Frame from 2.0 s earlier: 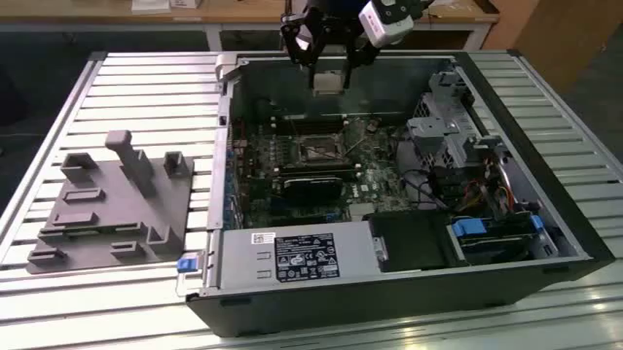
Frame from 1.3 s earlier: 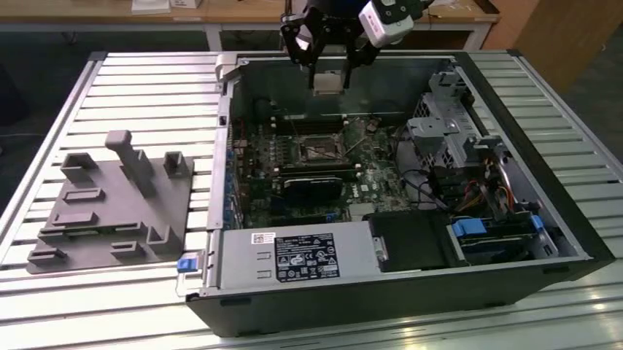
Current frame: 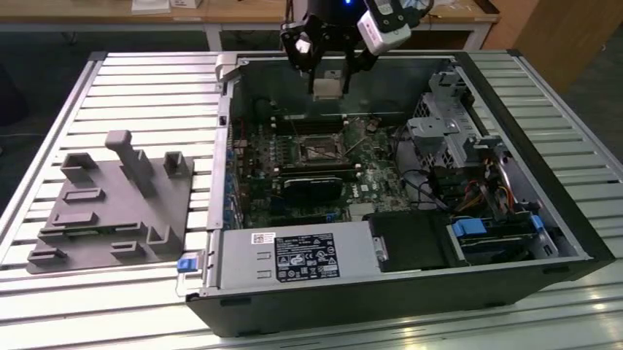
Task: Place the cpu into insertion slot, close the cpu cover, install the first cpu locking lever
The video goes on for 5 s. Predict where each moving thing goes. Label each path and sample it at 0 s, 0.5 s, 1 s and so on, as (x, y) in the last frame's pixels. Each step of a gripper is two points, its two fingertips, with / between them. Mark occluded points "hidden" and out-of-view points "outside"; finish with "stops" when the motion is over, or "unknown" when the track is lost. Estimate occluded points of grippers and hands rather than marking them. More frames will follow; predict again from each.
silver square CPU: (327, 88) (326, 92) (326, 96) (325, 99) (325, 103) (324, 106) (325, 109) (325, 112) (326, 114) (326, 117) (327, 120)
gripper: (341, 99)/(314, 99) (340, 102)/(313, 103) (340, 106)/(313, 106) (339, 109)/(312, 109) (338, 112)/(312, 113) (337, 114)/(312, 115) (337, 116)/(311, 116) (337, 119)/(312, 119) (338, 122)/(313, 122) (338, 124)/(314, 125) (339, 127)/(315, 128)

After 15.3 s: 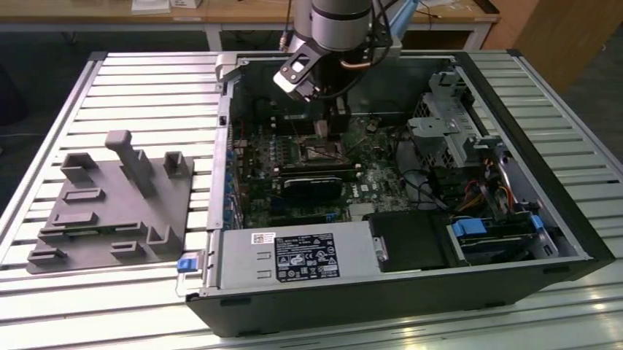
silver square CPU: (328, 128) (327, 130) (327, 131) (326, 134) (326, 136) (325, 138) (324, 140) (322, 141) stops
gripper: (333, 145)/(329, 127) (333, 145)/(329, 128) (332, 148)/(329, 131) (333, 150)/(329, 134) (332, 152)/(328, 136) (330, 154)/(326, 137) (329, 155)/(325, 139) (329, 156)/(325, 139) (327, 157)/(323, 140) stops

